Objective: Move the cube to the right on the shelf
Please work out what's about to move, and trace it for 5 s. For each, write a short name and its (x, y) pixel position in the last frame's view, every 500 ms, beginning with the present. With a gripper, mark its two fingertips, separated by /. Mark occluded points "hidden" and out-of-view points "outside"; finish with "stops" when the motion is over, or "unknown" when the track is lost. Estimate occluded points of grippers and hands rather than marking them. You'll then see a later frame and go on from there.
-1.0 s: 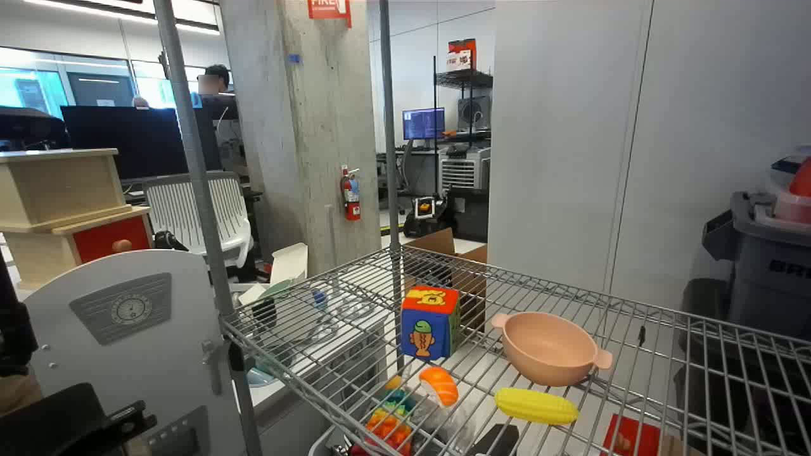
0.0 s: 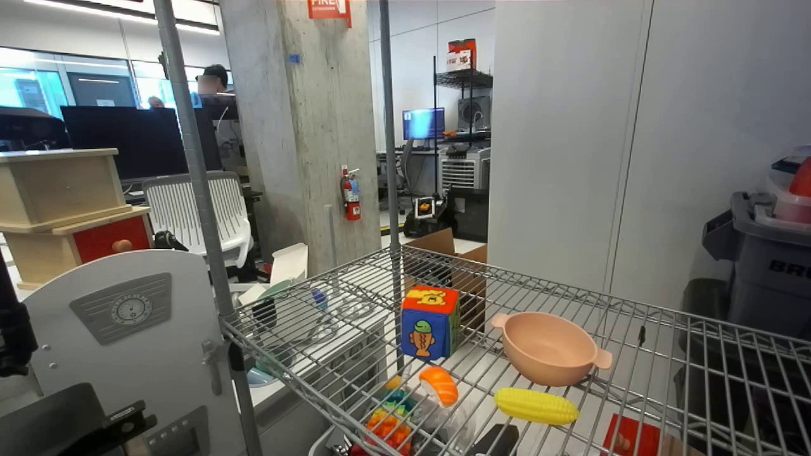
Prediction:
gripper: outside outside/(152, 12) (288, 81)/(275, 78) (382, 134)/(373, 116) (403, 209)/(405, 186) (449, 270)/(458, 246) (412, 307)/(426, 290) (399, 309)/(418, 301) (438, 305)/(456, 298) (435, 316)/(453, 307) (452, 326)/(461, 319)

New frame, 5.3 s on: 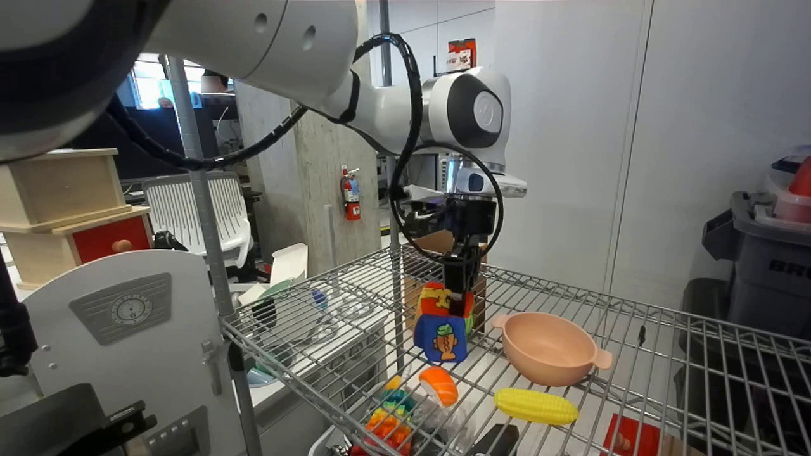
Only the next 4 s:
colorful soft cube: (444, 322) (490, 242) (575, 218) (662, 269) (744, 351) (726, 395) (709, 432) (717, 437) (720, 438)
gripper: (458, 315)/(463, 310) (496, 222)/(498, 219) (584, 205)/(586, 200) (698, 226)/(702, 220) (769, 337)/(775, 331) (754, 437)/(762, 431) (733, 447)/(756, 431) (699, 410)/(742, 385) (683, 318)/(714, 289)

